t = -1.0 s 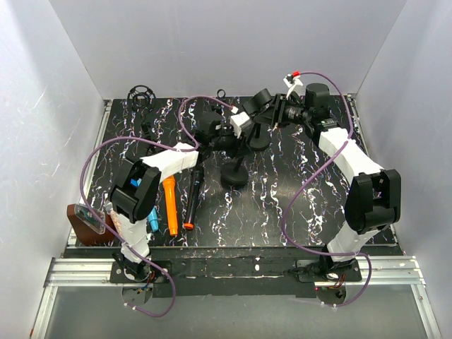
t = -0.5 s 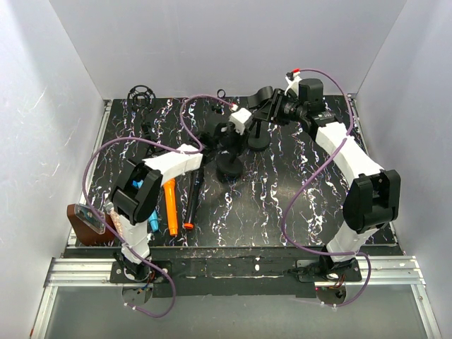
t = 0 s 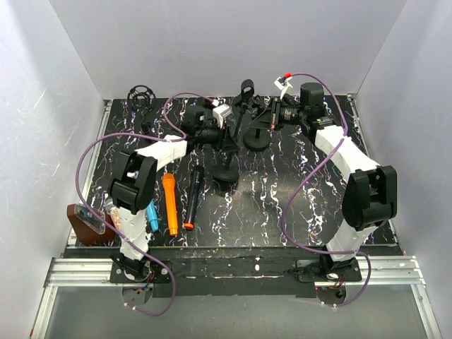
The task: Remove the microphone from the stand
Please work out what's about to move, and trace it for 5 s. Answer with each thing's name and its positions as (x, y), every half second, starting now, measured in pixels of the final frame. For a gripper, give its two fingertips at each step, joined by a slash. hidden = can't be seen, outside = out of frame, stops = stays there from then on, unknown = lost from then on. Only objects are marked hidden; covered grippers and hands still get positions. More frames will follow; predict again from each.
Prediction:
black round-base microphone stand: (233, 138) (239, 143) (241, 143) (249, 138) (251, 140) (252, 142) (253, 144) (253, 145) (255, 129) (252, 139) (245, 147)
robot's left gripper: (238, 147)/(240, 149) (245, 154)/(247, 157) (245, 154)/(247, 156) (250, 147)/(253, 150) (248, 148)/(256, 156) (251, 150)/(256, 155) (259, 147)/(267, 154) (261, 150)/(265, 155) (252, 130)/(257, 132) (243, 138)/(256, 148) (221, 100)/(232, 113)
robot's right gripper: (250, 124)/(250, 124) (252, 124)/(254, 124) (249, 119)/(255, 121) (249, 117)/(256, 119) (248, 118)/(253, 119) (245, 120)/(250, 120) (248, 120)/(253, 121) (250, 122)/(254, 123) (259, 110)/(264, 113) (250, 121)/(255, 121) (239, 136)/(242, 133)

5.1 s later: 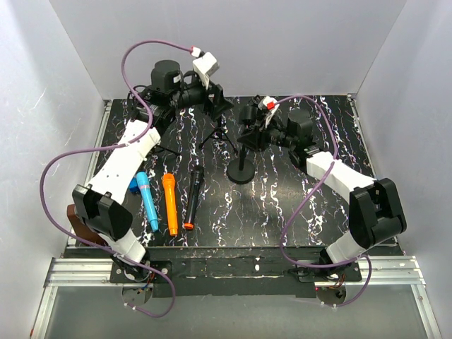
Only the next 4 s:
robot's left gripper: (221, 91)/(233, 104) (239, 97)/(248, 107) (232, 112)/(240, 124) (231, 126)/(240, 138) (221, 114)/(236, 130) (195, 110)/(216, 126) (231, 105)/(243, 121) (239, 113)/(251, 127) (234, 119)/(246, 134)
robot's right gripper: (238, 138)/(241, 134) (237, 142)/(239, 138) (236, 152)/(238, 147) (237, 159)/(244, 147) (254, 154)/(265, 143) (282, 123)/(302, 116) (252, 143)/(262, 132) (248, 137)/(254, 131) (243, 143)/(247, 138)

